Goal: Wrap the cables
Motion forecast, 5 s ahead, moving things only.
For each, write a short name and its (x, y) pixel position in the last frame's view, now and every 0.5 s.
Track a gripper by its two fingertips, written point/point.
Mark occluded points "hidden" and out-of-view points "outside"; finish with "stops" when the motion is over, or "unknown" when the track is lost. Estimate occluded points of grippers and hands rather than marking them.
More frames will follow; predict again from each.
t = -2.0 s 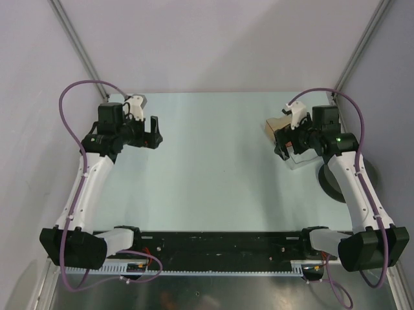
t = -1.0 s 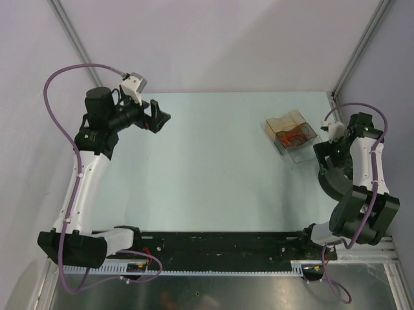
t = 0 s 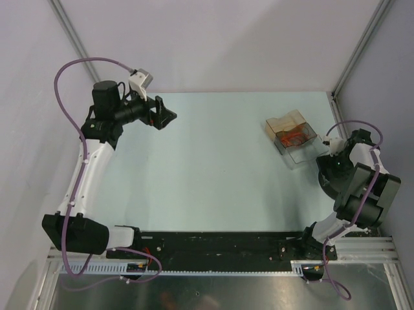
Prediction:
dark grey spool: (348, 179) (345, 177) (298, 137) (218, 147) (210, 154) stops
robot's left gripper: (160, 104)/(176, 114) (160, 104)/(177, 114) (153, 106)/(171, 110) (115, 126)/(135, 121) (117, 135)/(136, 129) (131, 124)/(149, 124) (162, 117)/(178, 124) (175, 114)/(190, 124) (184, 114)/(198, 125) (194, 109)/(207, 122) (218, 100)/(230, 113)
robot's right gripper: (323, 184)/(344, 179) (324, 182)/(342, 176) (284, 145)/(298, 131) (214, 168)/(217, 152) (203, 173)/(206, 153) (221, 135)/(231, 117) (299, 126)/(310, 120) (298, 134)/(307, 130) (290, 139)/(297, 134) (285, 144)/(290, 139) (286, 138)/(286, 138)

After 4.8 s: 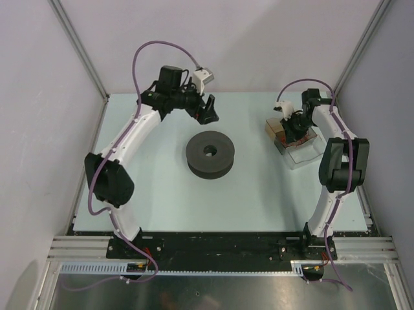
thin orange cable: (292, 137) (291, 132) (290, 130) (290, 130) (291, 129) (292, 126) (291, 124) (286, 100) (256, 88) (258, 87) (261, 89)
thin red cable: (294, 138) (293, 137) (293, 136) (293, 136) (293, 136) (293, 134) (293, 133) (289, 125) (252, 123) (256, 122) (260, 128)
robot's left gripper: (207, 106)/(219, 119) (247, 96)/(254, 110) (281, 108)/(283, 121) (286, 115)/(287, 122) (287, 116)/(287, 116) (290, 109)/(290, 109) (289, 106)/(289, 106) (281, 73)/(281, 73) (264, 44)/(264, 44) (265, 44)/(265, 44) (269, 47)/(269, 47)
robot's right gripper: (287, 143)/(287, 142) (289, 122)/(289, 122) (287, 120)/(287, 120) (288, 119)/(288, 119) (287, 122)/(291, 118) (283, 131)/(298, 121) (286, 124)/(291, 121) (290, 132)/(294, 129) (292, 136)/(293, 135) (287, 135)/(300, 123) (271, 131)/(283, 118)

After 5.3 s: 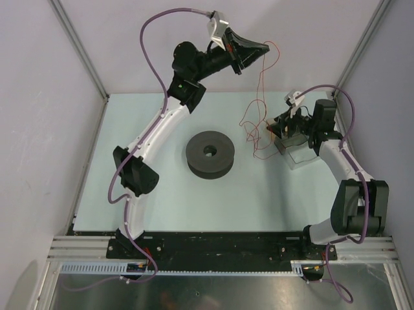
thin orange cable: (261, 92) (263, 90) (263, 92) (263, 84) (253, 66) (206, 42) (176, 86) (193, 85) (181, 91) (183, 97) (183, 110)
thin red cable: (260, 135) (264, 127) (261, 134) (267, 128) (275, 124) (290, 122) (295, 114) (311, 92) (309, 106) (294, 127) (293, 131)
robot's left gripper: (269, 47)/(269, 47) (268, 48)/(268, 48) (268, 49)/(268, 49) (268, 48)/(268, 48) (244, 20)/(244, 20) outside (177, 46)/(177, 46) (172, 54)/(172, 54) (171, 60)/(171, 60) (170, 68)/(170, 68) (174, 83)/(174, 83)
robot's right gripper: (267, 127)/(274, 119) (281, 127)/(294, 118) (260, 133)/(272, 121) (252, 136)/(254, 134) (273, 132)/(273, 132) (322, 117)/(322, 117) (315, 113)/(315, 113) (350, 77)/(350, 77) (330, 95)/(330, 95) (304, 128)/(304, 128) (291, 138)/(310, 130)

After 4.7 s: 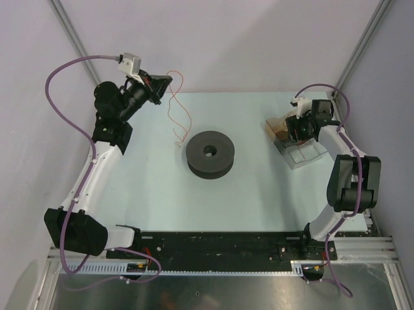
thin orange cable: (179, 109) (186, 111) (192, 113) (197, 114) (208, 115) (222, 108) (216, 116) (214, 117) (219, 120) (229, 135) (240, 161)
robot's left gripper: (171, 77)/(171, 77) (177, 87)/(177, 87) (185, 87)/(185, 87) (189, 88)/(189, 88) (168, 88)/(181, 92) (180, 127)/(189, 141) (207, 136)/(210, 145) (208, 134)/(210, 139) (210, 138)/(210, 138) (217, 134)/(217, 134) (233, 136)/(233, 136)
robot's right gripper: (289, 137)/(303, 132) (288, 125)/(308, 112) (214, 136)/(224, 116) (197, 138)/(198, 135) (203, 128)/(203, 128) (215, 114)/(215, 114) (209, 121)/(209, 121) (207, 124)/(207, 124) (209, 123)/(209, 123) (249, 130)/(259, 123) (249, 148)/(259, 132)

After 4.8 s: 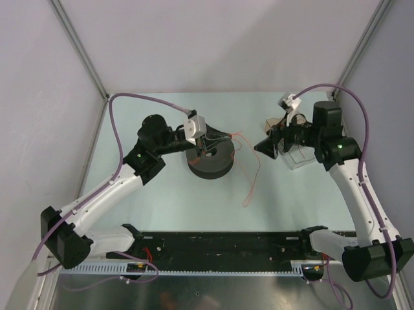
thin orange cable: (241, 162) (240, 159) (241, 160) (232, 152) (213, 145) (208, 156) (223, 176) (224, 179) (228, 172) (227, 169) (225, 170)
robot's left gripper: (232, 137)/(232, 137) (233, 138)/(233, 138) (223, 138)/(223, 138) (206, 118)/(206, 118) (144, 71)/(144, 71) (188, 111)/(188, 111) (213, 146)/(213, 146) (215, 150)/(215, 150) (203, 135)/(207, 146) (198, 132)/(205, 149) (209, 130)/(214, 143)
robot's right gripper: (255, 147)/(266, 133) (231, 147)/(238, 131) (249, 136)/(249, 136) (271, 184)/(271, 184) (282, 190)/(282, 190) (268, 169)/(279, 154) (224, 142)/(232, 124) (214, 153)/(217, 139) (221, 145)/(221, 145) (222, 133)/(222, 133) (217, 138)/(217, 138)

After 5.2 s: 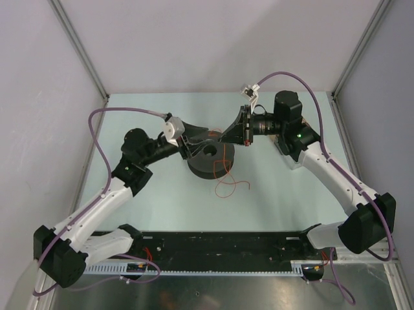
thin orange cable: (226, 170) (225, 170) (226, 170) (228, 170) (223, 169) (224, 172) (224, 171) (225, 170) (248, 158) (274, 148) (282, 148)
robot's left gripper: (209, 130)/(213, 139) (211, 134)/(213, 137) (213, 134)/(214, 135) (212, 133)/(212, 133) (213, 130)/(213, 130) (214, 134)/(214, 134) (214, 134)/(214, 134) (214, 133)/(215, 135) (183, 129)/(194, 131) (186, 154)/(195, 150) (194, 153)/(197, 151)
robot's right gripper: (217, 140)/(217, 140) (217, 140)/(217, 140) (218, 140)/(218, 140) (224, 148)/(224, 148) (228, 150)/(234, 135) (221, 145)/(224, 131) (217, 143)/(218, 139) (217, 141)/(217, 141) (270, 112)/(270, 112) (318, 108)/(318, 108) (334, 98)/(334, 98)

